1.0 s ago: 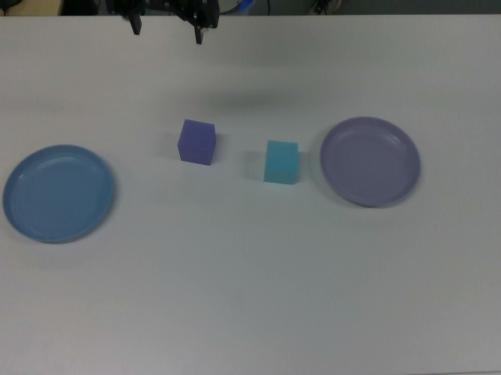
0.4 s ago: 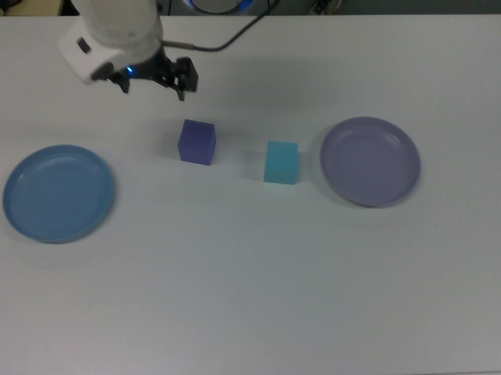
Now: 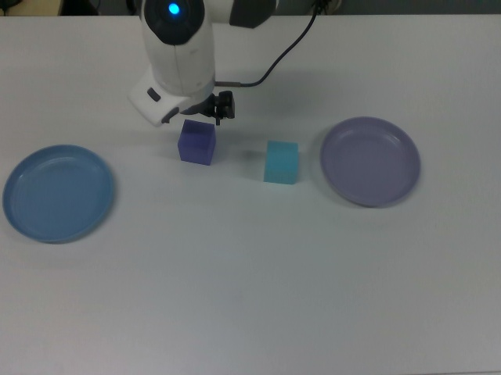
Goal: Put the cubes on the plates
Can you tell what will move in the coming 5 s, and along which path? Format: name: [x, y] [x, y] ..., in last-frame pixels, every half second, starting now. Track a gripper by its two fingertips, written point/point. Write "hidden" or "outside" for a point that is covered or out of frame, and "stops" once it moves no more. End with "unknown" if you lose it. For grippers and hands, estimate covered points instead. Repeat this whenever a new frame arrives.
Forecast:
purple cube: [197, 142] [195, 141] [190, 141] [247, 121] [366, 130] [367, 160] stops
gripper: [170, 119]/[216, 122] [169, 135]/[212, 139] [176, 135]/[204, 140] [241, 109]/[274, 112] [352, 123]/[382, 126] [352, 150]/[379, 153] [361, 137]/[402, 141] [304, 121]/[350, 134] [250, 141]/[291, 153] [247, 138]/[289, 150] [253, 134]/[296, 145]

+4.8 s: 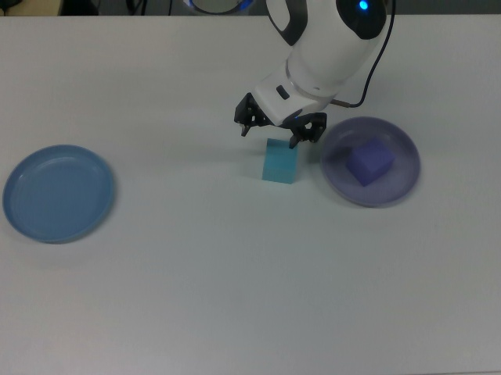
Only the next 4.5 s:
teal cube: [280, 161] [280, 161] [277, 162] [210, 163] [97, 166] [51, 178] [50, 189] [50, 195] stops
gripper: [246, 133]/[290, 145] [260, 141]/[303, 151] [257, 151]/[295, 159] [224, 161]/[253, 169] [58, 143]/[90, 148] [37, 170]/[68, 176] [24, 166]/[75, 176] [7, 84]/[64, 99] [66, 65]/[120, 85] [128, 33]/[184, 47]

